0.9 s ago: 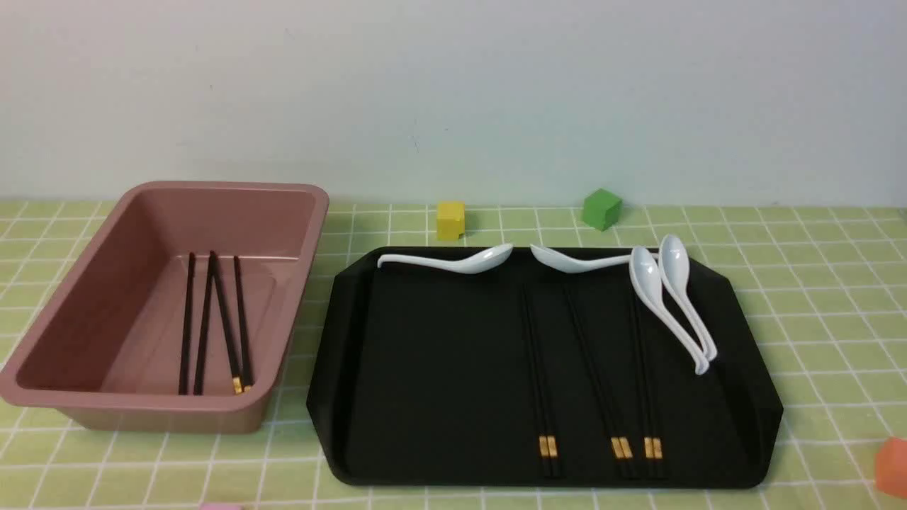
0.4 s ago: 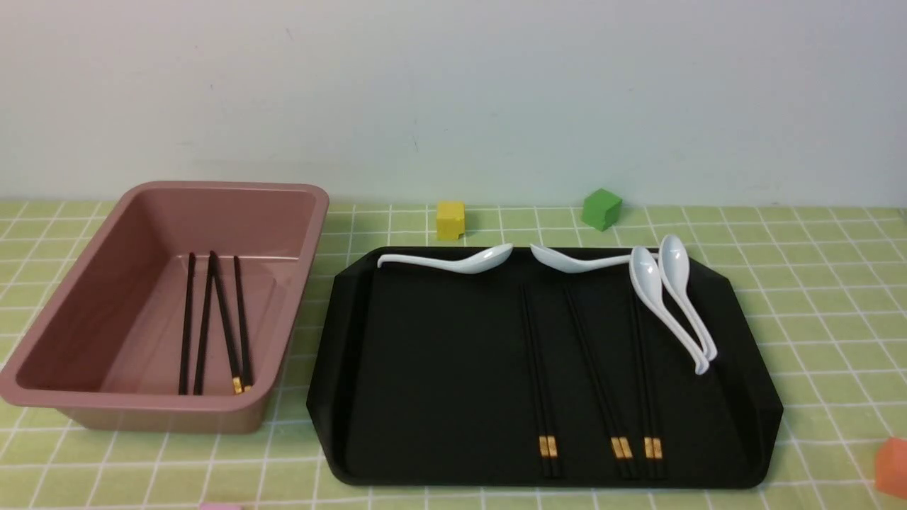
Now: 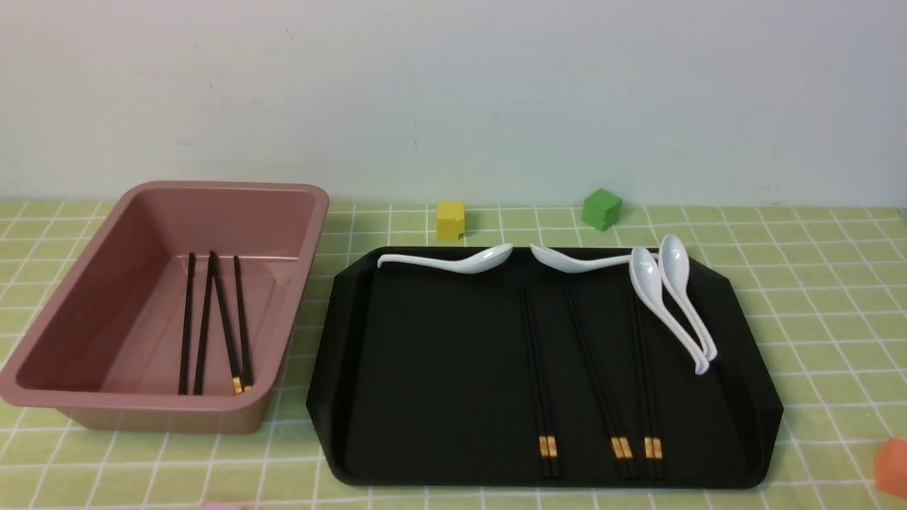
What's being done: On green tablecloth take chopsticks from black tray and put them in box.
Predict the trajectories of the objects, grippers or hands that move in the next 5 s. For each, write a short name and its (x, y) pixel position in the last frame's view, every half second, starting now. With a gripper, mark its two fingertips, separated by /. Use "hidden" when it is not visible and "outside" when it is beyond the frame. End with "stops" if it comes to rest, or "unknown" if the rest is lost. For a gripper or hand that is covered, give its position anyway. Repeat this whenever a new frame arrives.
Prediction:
pair of black chopsticks with gold bands: (539, 381) (539, 381) (539, 381) (539, 381) (539, 381) (539, 381) (497, 348) (392, 265) (288, 183) (199, 215) (205, 310)
robot's right gripper: outside outside outside outside outside (618, 425)/(620, 424) (536, 393)/(571, 386) (528, 432)/(555, 426) (461, 330)/(479, 330) (188, 285)/(206, 284) (231, 259)/(243, 257)

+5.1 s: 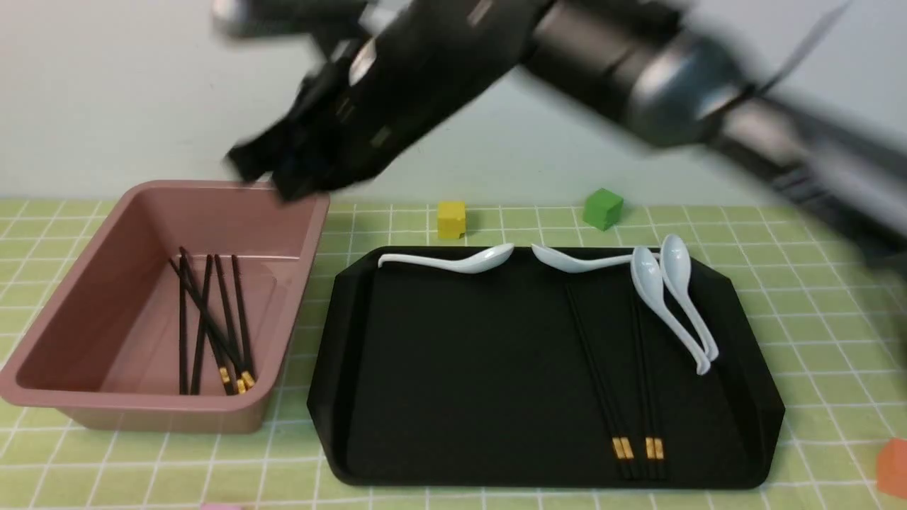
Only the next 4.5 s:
robot's right gripper: (284, 188)/(286, 187) (772, 5)/(772, 5) (858, 221)/(859, 220) (859, 223)/(861, 222) (881, 255)/(884, 253) outside outside stops

